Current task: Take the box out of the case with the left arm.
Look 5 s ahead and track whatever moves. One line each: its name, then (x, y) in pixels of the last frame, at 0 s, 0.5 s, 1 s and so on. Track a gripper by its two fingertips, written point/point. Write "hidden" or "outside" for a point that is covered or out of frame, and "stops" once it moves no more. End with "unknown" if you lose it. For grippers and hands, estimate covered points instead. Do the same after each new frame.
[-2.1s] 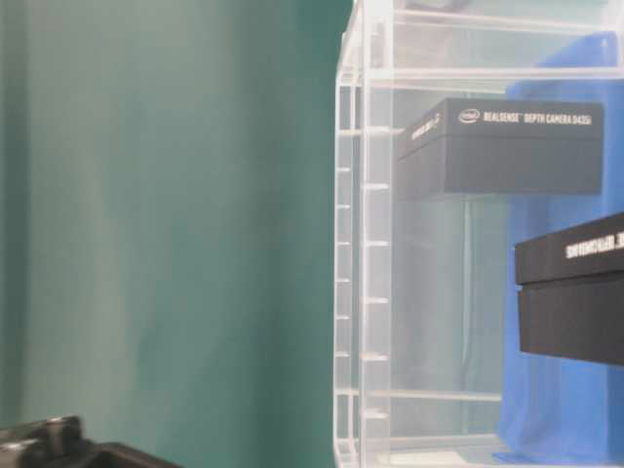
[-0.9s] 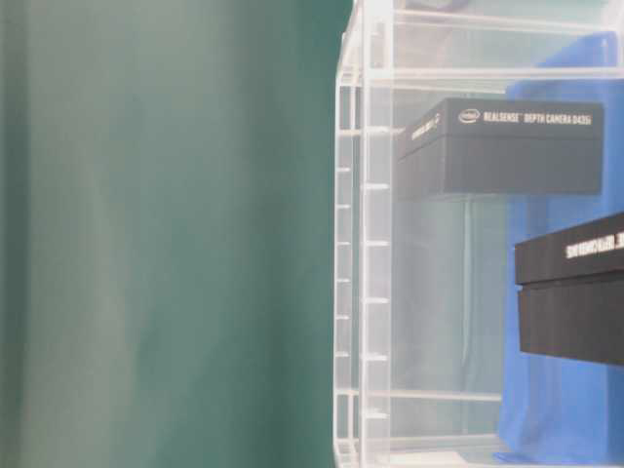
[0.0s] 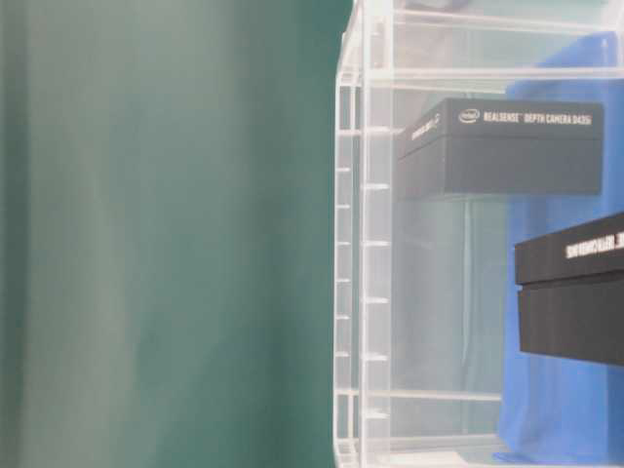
black gripper with teal tape: outside outside outside outside (286, 427)/(283, 445) (297, 222)/(313, 326) (310, 167)/(329, 268) (329, 118)/(347, 217) (341, 107)/(357, 207) (345, 105)/(361, 205) (352, 104)/(368, 204)

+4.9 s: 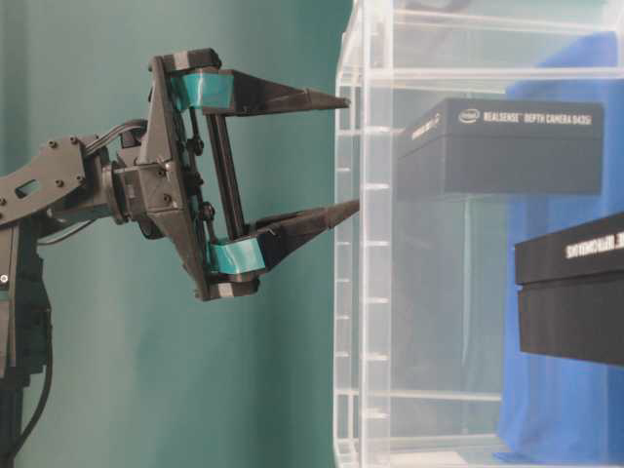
black RealSense box: (500, 149) (500, 149) (500, 149) (501, 148) (502, 141) (499, 154) (499, 154) (499, 159) (475, 171) (401, 173) (319, 172)
black gripper with teal tape: (349, 102)/(366, 203) (370, 112)/(384, 213) (387, 110)/(399, 211) (406, 112)/(420, 209) (429, 99)/(448, 193) (461, 109)/(473, 212) (461, 111)/(472, 210) (461, 120)/(471, 208) (435, 132)/(445, 219) (358, 132)/(368, 223) (273, 130)/(282, 225)

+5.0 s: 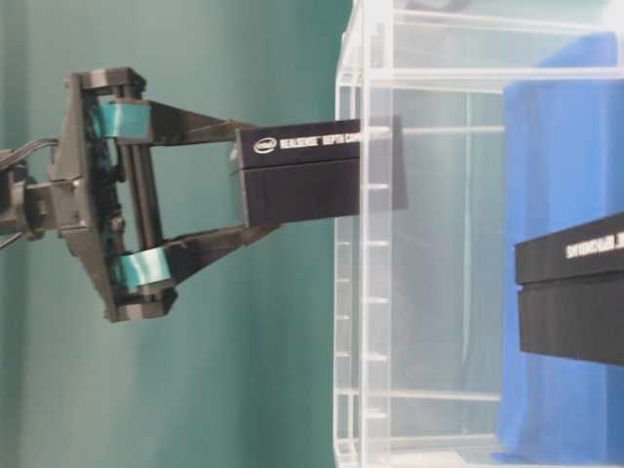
black RealSense box: (320, 172) (279, 178) (238, 185) (223, 187) (225, 186) (225, 175) (218, 155) (188, 130) (205, 136) (259, 162) (485, 189)
black gripper with teal tape: (274, 130)/(283, 225) (241, 133)/(245, 235) (207, 136)/(208, 244) (193, 137)/(195, 245) (193, 137)/(197, 244) (190, 127)/(200, 236) (178, 103)/(200, 226) (144, 49)/(176, 228) (137, 50)/(171, 249) (153, 86)/(183, 281) (344, 122)/(362, 288)

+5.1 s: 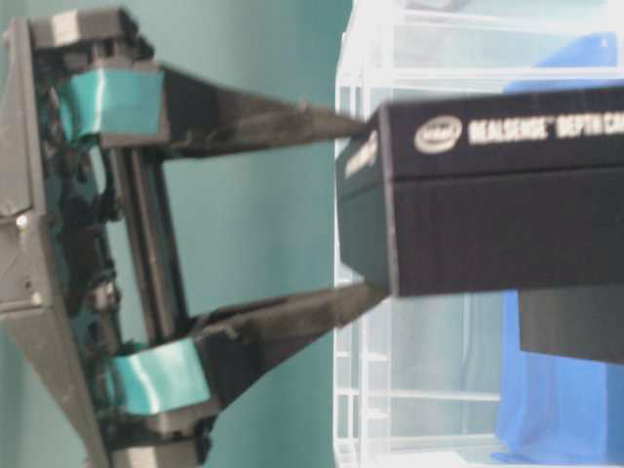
black RealSense box: (522, 193) (598, 120) (620, 146) (622, 134) (622, 114) (622, 103) stops
black RealSense box: (609, 290) (609, 292) (610, 305) stops
black gripper with teal tape: (375, 127)/(392, 289) (455, 69)/(488, 236) (505, 89)/(533, 248) (521, 77)/(552, 237) (529, 57)/(565, 219) (532, 40)/(573, 215) (490, 43)/(535, 218) (284, 77)/(335, 253) (206, 130)/(257, 298) outside outside

